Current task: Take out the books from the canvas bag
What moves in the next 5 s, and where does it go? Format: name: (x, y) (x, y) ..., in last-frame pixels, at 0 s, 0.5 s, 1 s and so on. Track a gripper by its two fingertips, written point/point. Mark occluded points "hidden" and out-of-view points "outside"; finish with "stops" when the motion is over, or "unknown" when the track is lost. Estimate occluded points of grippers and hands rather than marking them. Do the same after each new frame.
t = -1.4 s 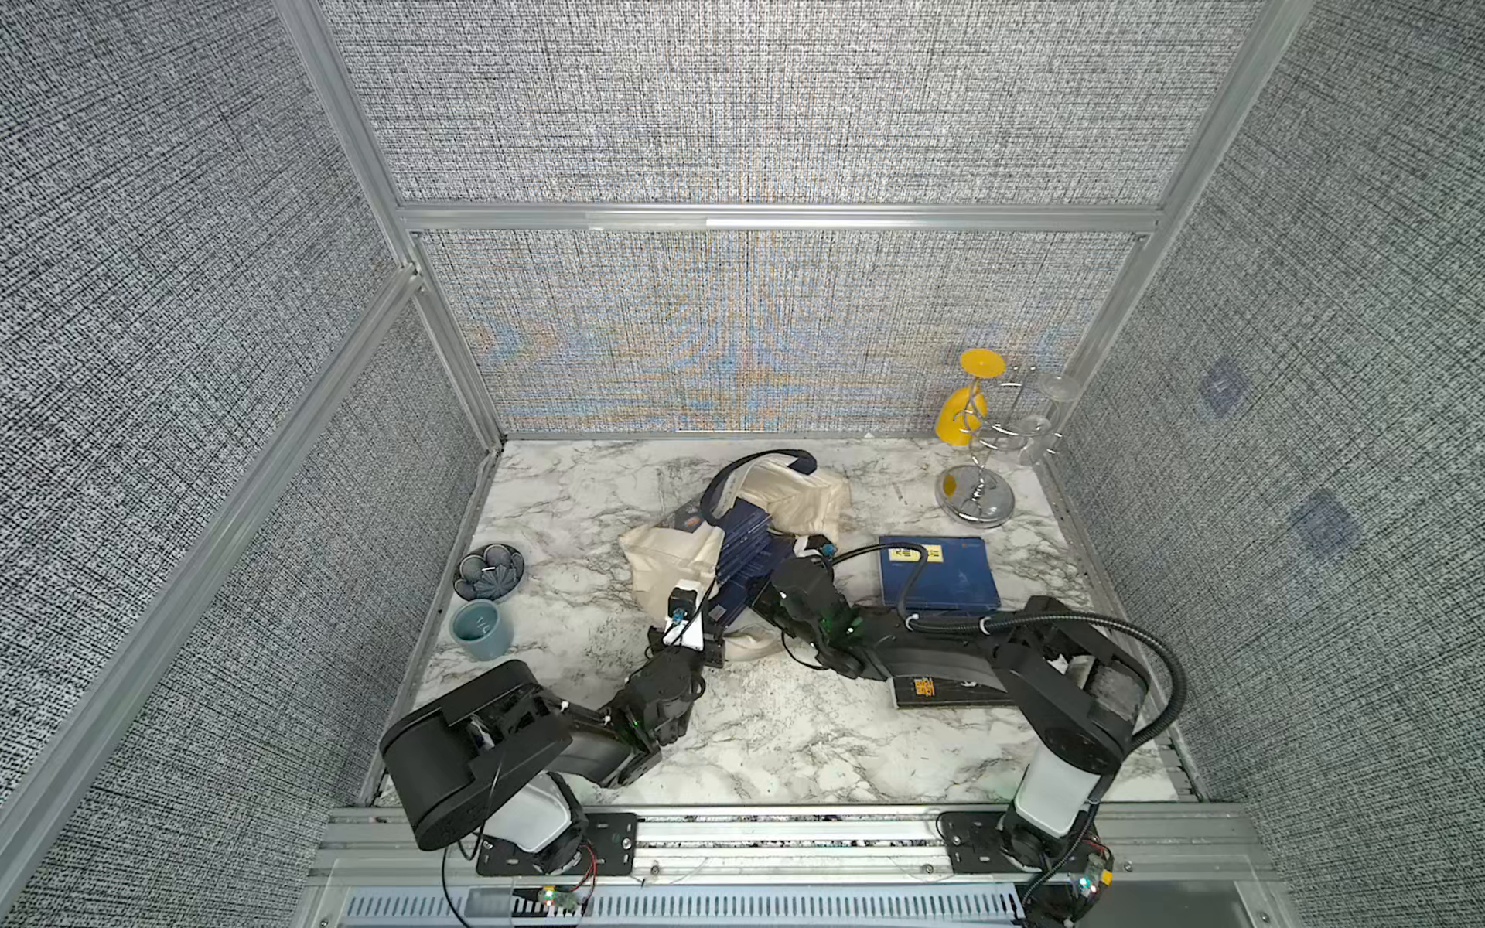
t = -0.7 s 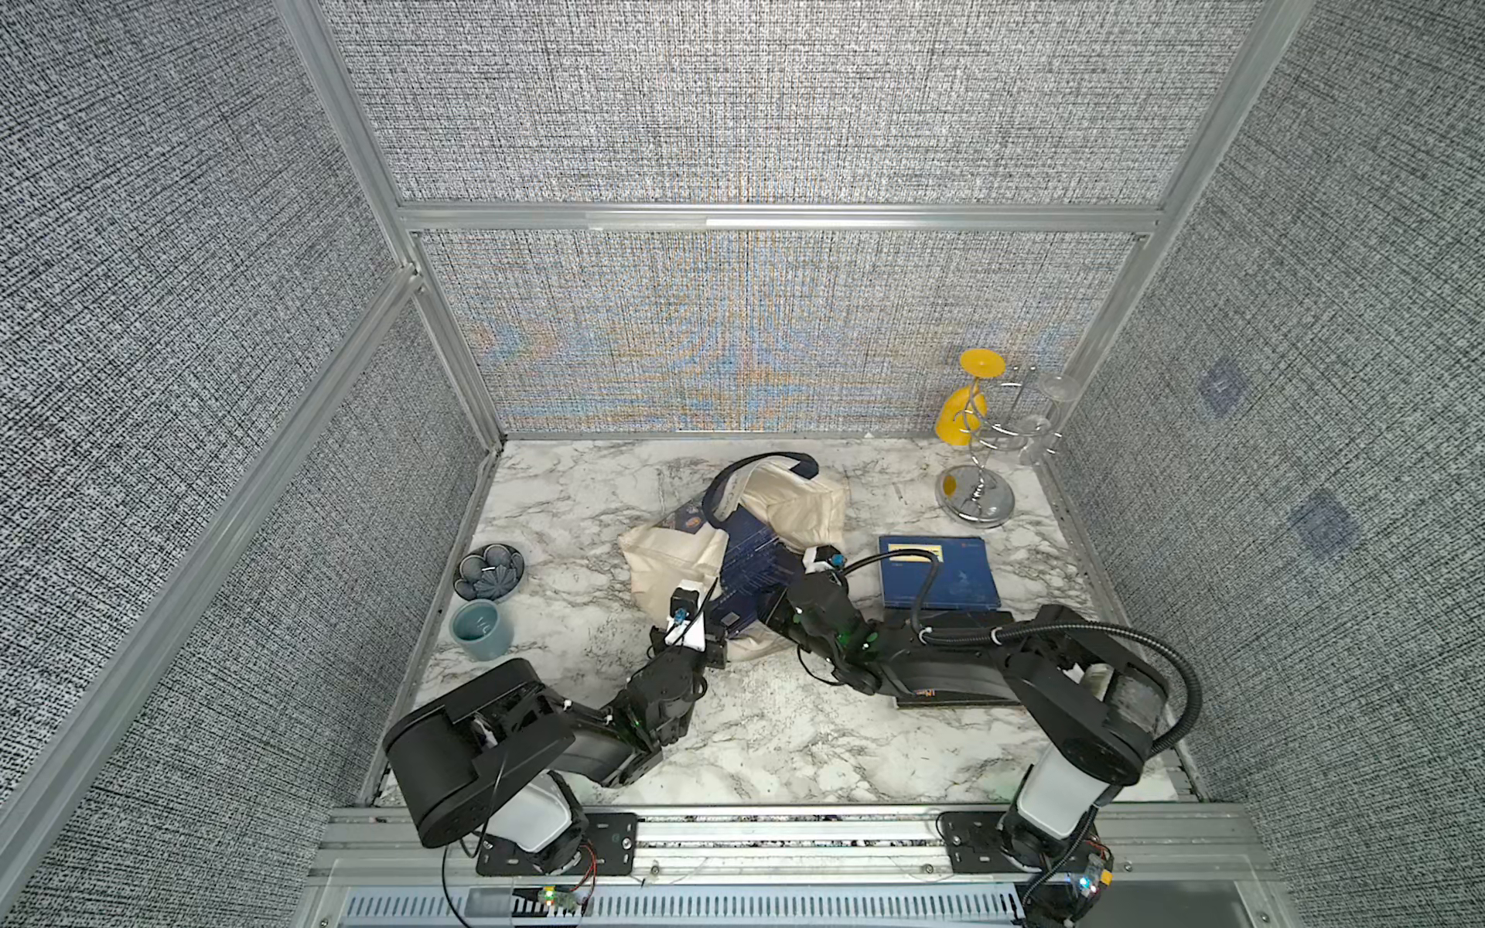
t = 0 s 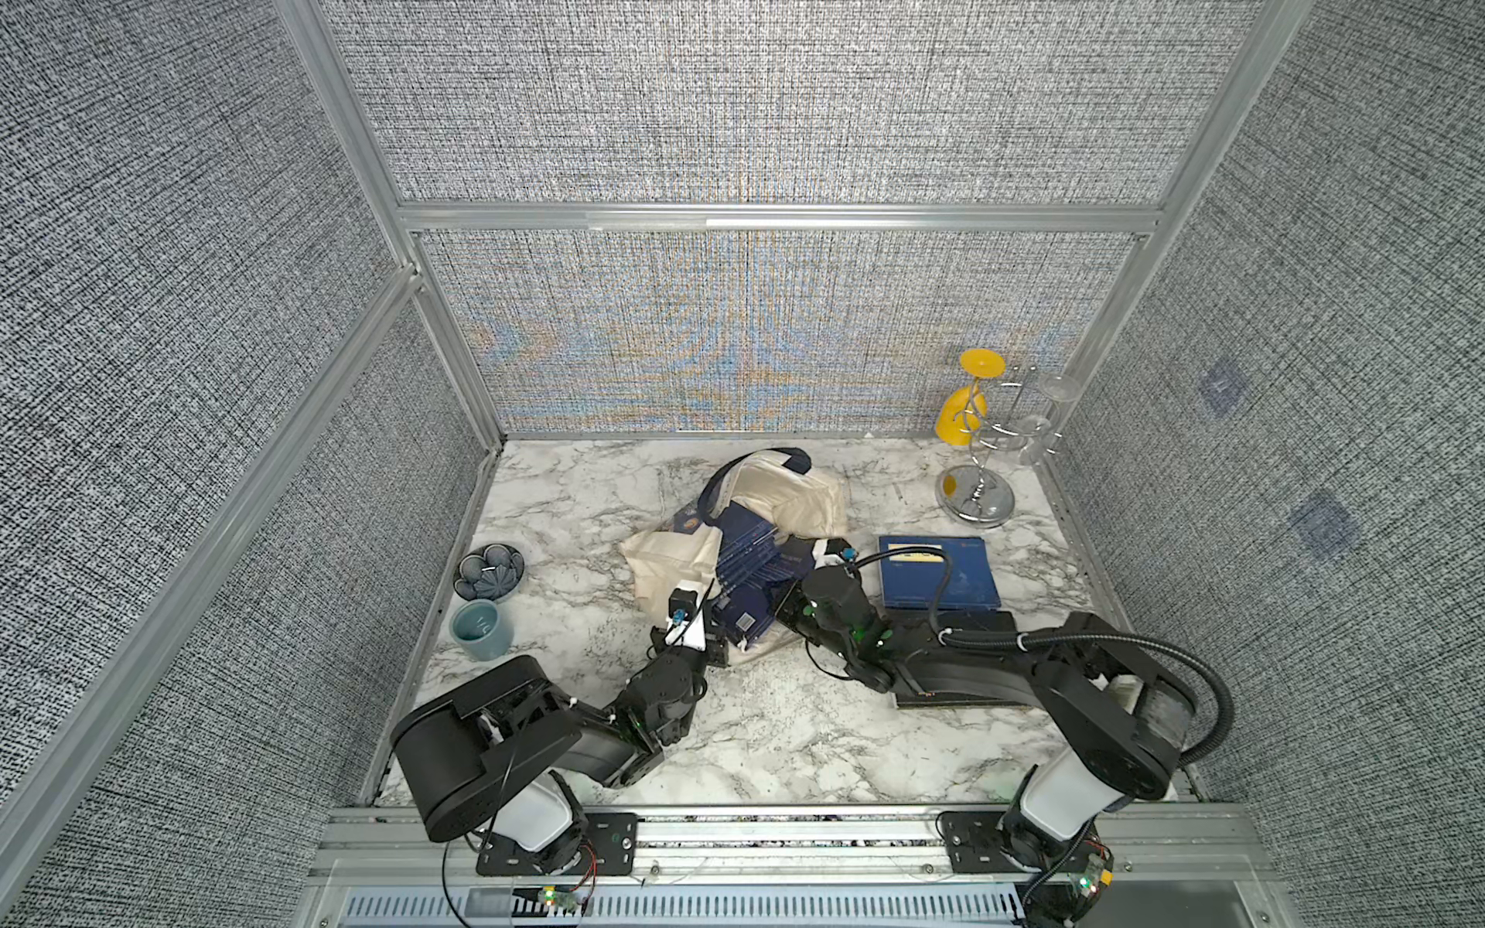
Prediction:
blue book with white barcode: (766, 589) (827, 576) (889, 563) (941, 557) (959, 561) (952, 561) (947, 560) (940, 561) (934, 563) stops
robot's right gripper: (765, 586)/(767, 588) (779, 570)/(782, 571) (877, 557)/(881, 558) (932, 565)/(934, 567) (960, 571)/(961, 574) (946, 567)/(947, 570) (937, 561)/(937, 564) (932, 567)/(937, 591) (936, 571)/(943, 600) (934, 571)/(942, 600) (931, 542)/(950, 582)

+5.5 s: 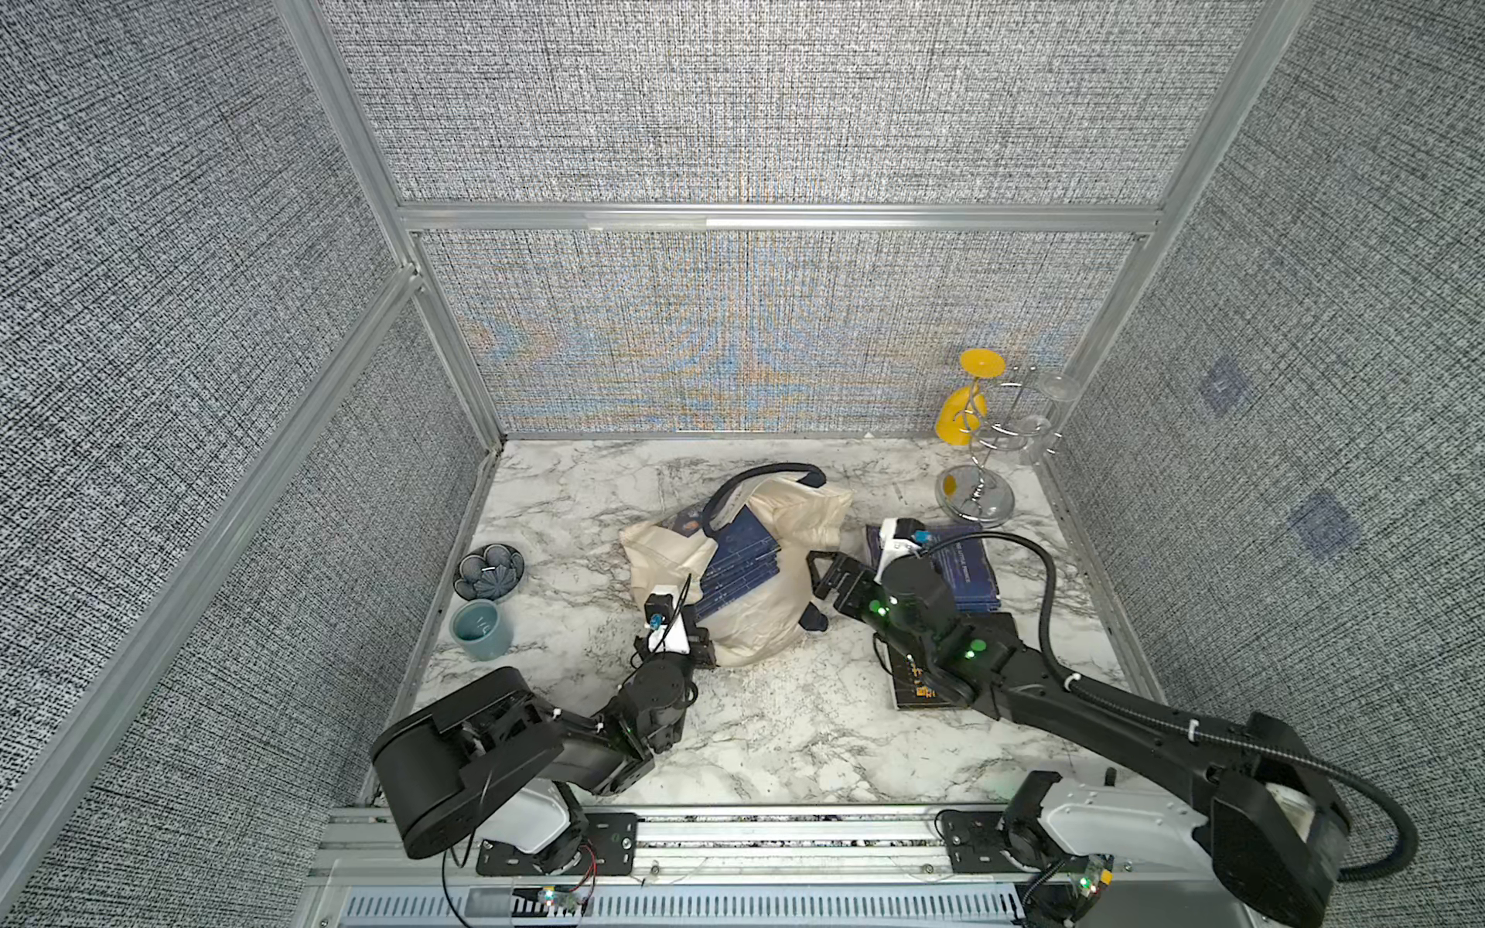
blue book with yellow label: (733, 559) (732, 563) (730, 567) (728, 568) (726, 568) (726, 566) (732, 564) (738, 561) (784, 552) (894, 542) (936, 552)
robot's right gripper: (809, 556)/(851, 575) (722, 595)/(768, 605) (702, 575)/(731, 588) (709, 560)/(728, 571) (712, 544)/(725, 552) (707, 540)/(712, 544) (709, 541)/(712, 542) (731, 554)/(733, 555) (797, 559)/(800, 559) (898, 549)/(900, 550) (959, 569)/(962, 571)

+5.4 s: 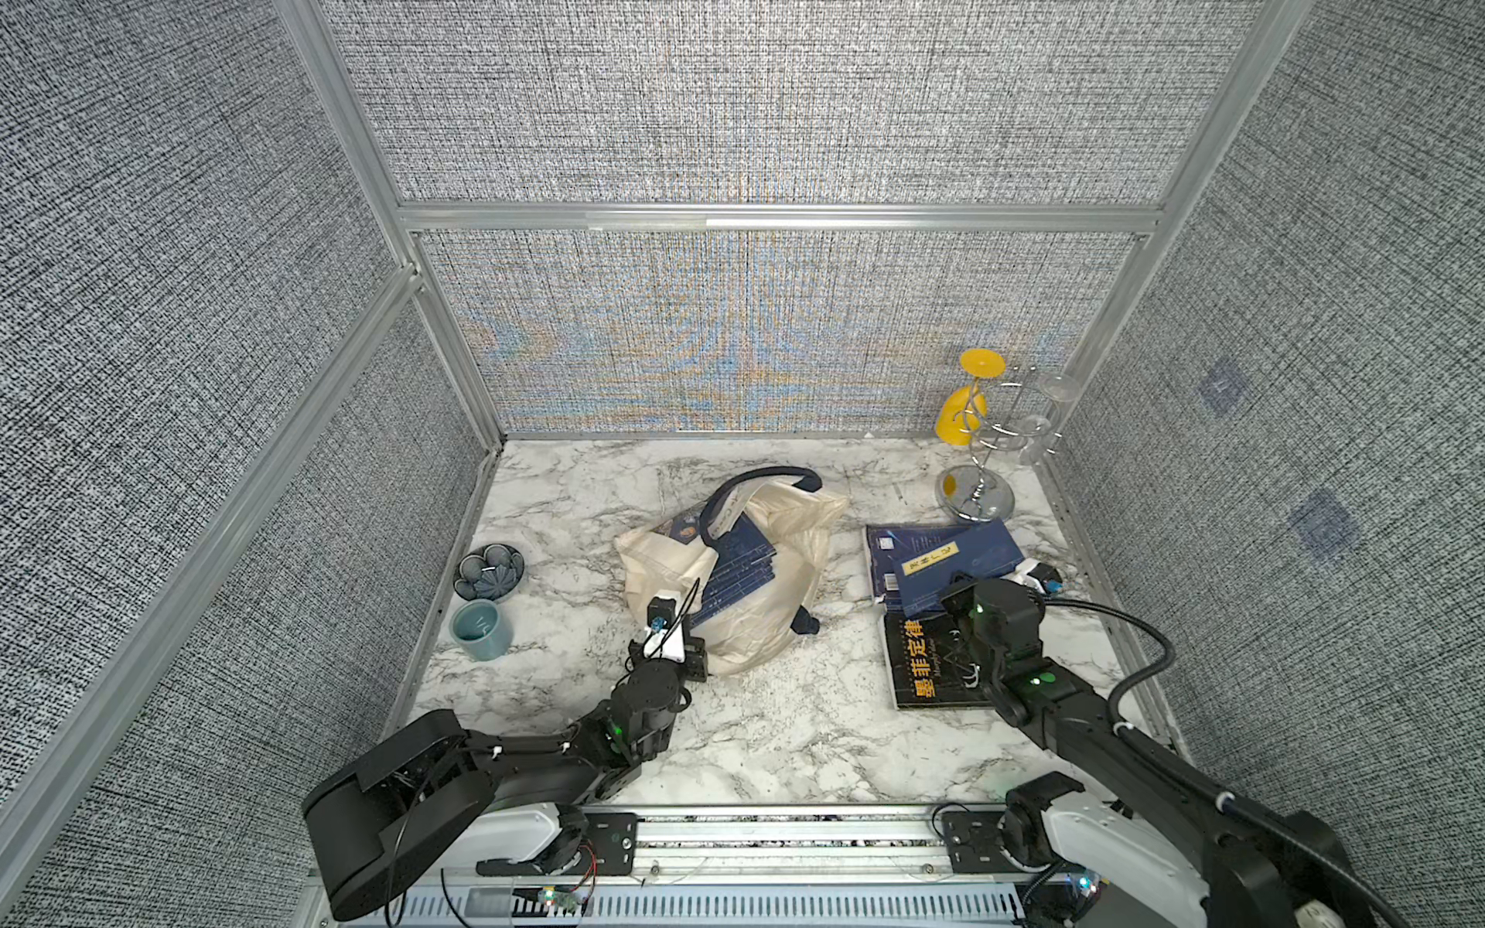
robot's right gripper: (955, 574)/(957, 577) (941, 585)/(942, 588) (934, 571)/(937, 582) (934, 568)/(943, 592) (927, 571)/(938, 597) (915, 550)/(932, 582) (797, 561)/(825, 579) (731, 577)/(762, 592) (724, 582)/(759, 591) (705, 576)/(736, 589) (700, 574)/(724, 589)

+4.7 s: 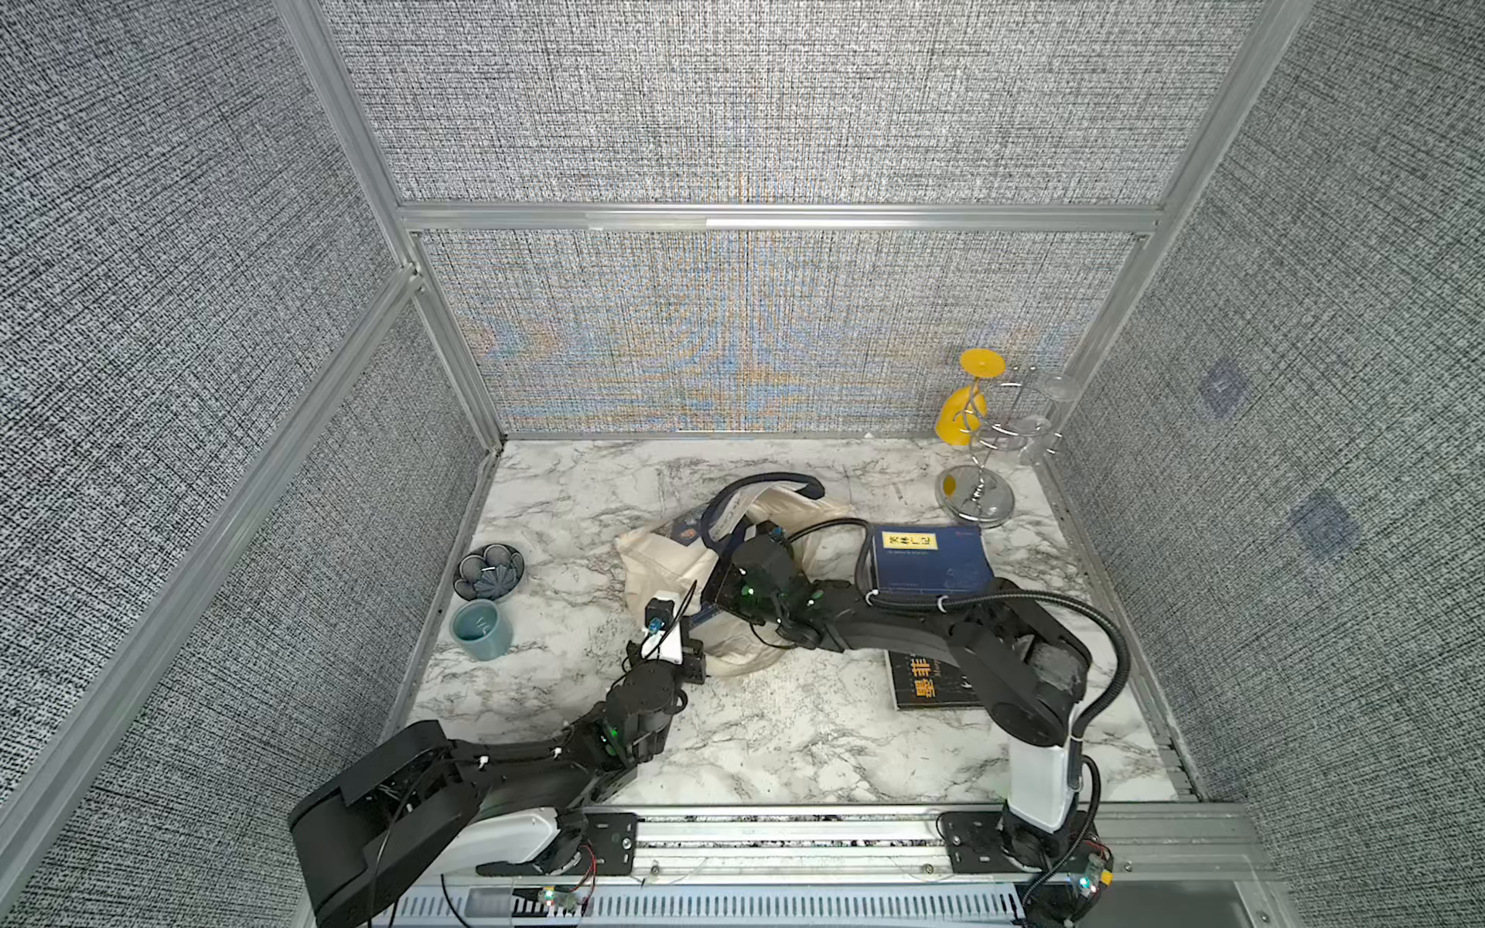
blue book with yellow label: (726, 564) (725, 564) (724, 559) (722, 555) (722, 553) (725, 554) (730, 554) (747, 553) (791, 541) (887, 542) (937, 558)
robot's right gripper: (697, 576)/(724, 590) (707, 572)/(721, 581) (706, 553)/(718, 561) (702, 539)/(708, 544) (704, 535)/(706, 537) (709, 538)/(711, 539) (717, 546)/(720, 546) (745, 557)/(748, 556) (798, 544)/(801, 543) (897, 546)/(900, 547) (945, 572)/(947, 574)

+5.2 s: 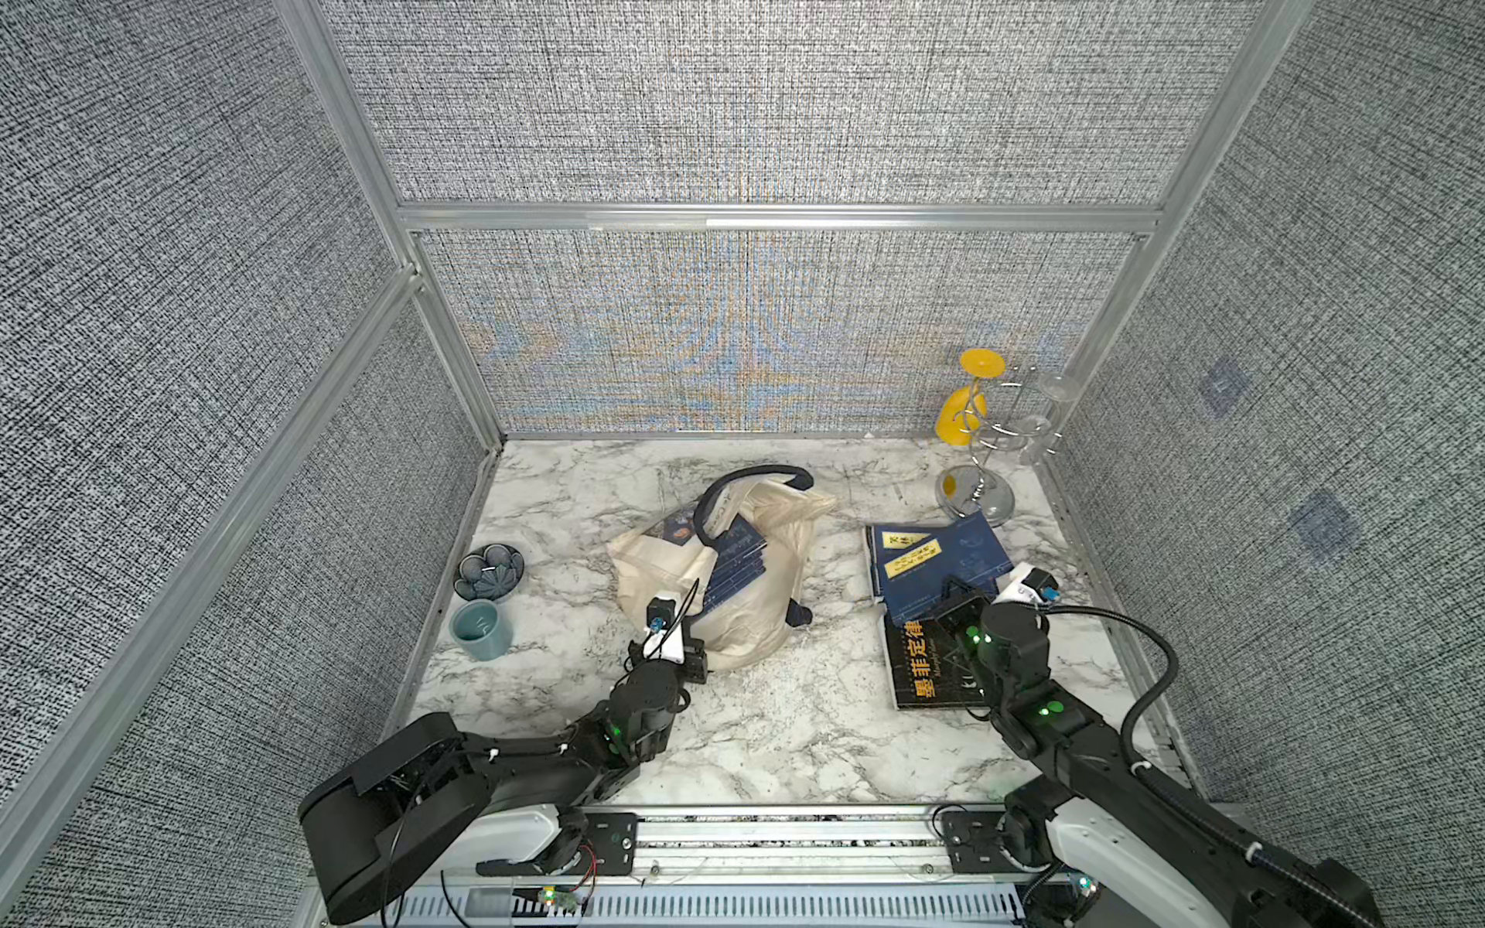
robot's right gripper: (946, 577)/(948, 580) (958, 567)/(959, 569) (954, 565)/(955, 568) (942, 565)/(943, 568) (935, 564)/(938, 579) (933, 555)/(940, 582) (937, 547)/(954, 587) (864, 537)/(902, 565) (763, 563)/(818, 567) (718, 573)/(774, 571) (718, 599)/(768, 603)

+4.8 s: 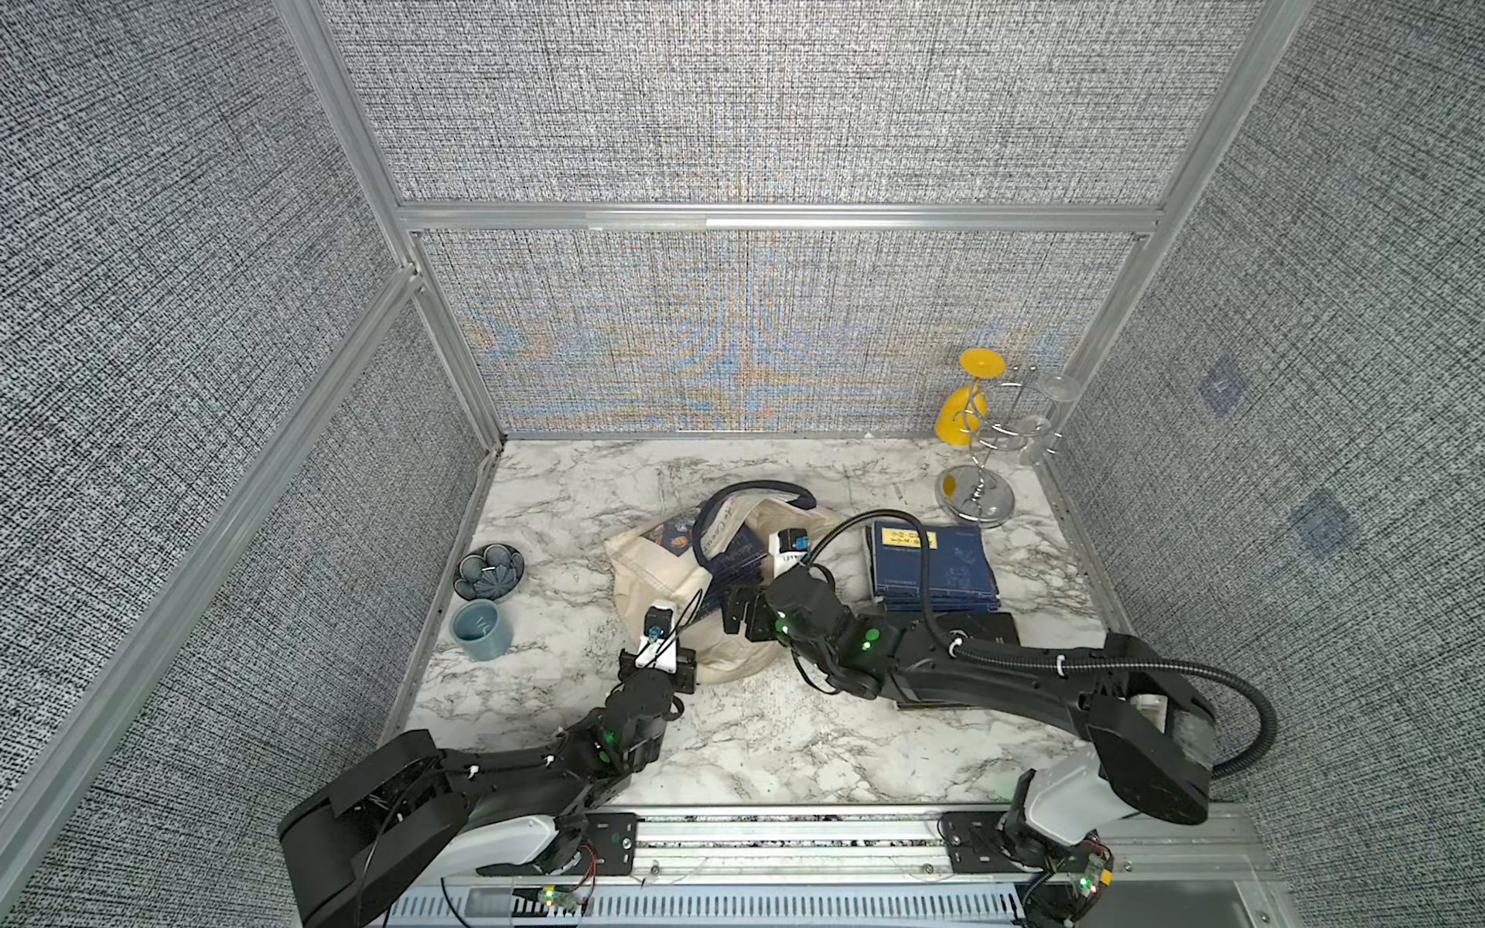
robot's right gripper: (720, 592)/(773, 590) (713, 598)/(755, 611) (701, 586)/(729, 600) (699, 581)/(718, 593) (697, 573)/(709, 581) (692, 574)/(706, 585) (689, 573)/(702, 583) (689, 555)/(699, 563) (696, 582)/(718, 596) (698, 567)/(708, 573) (698, 559)/(704, 563)

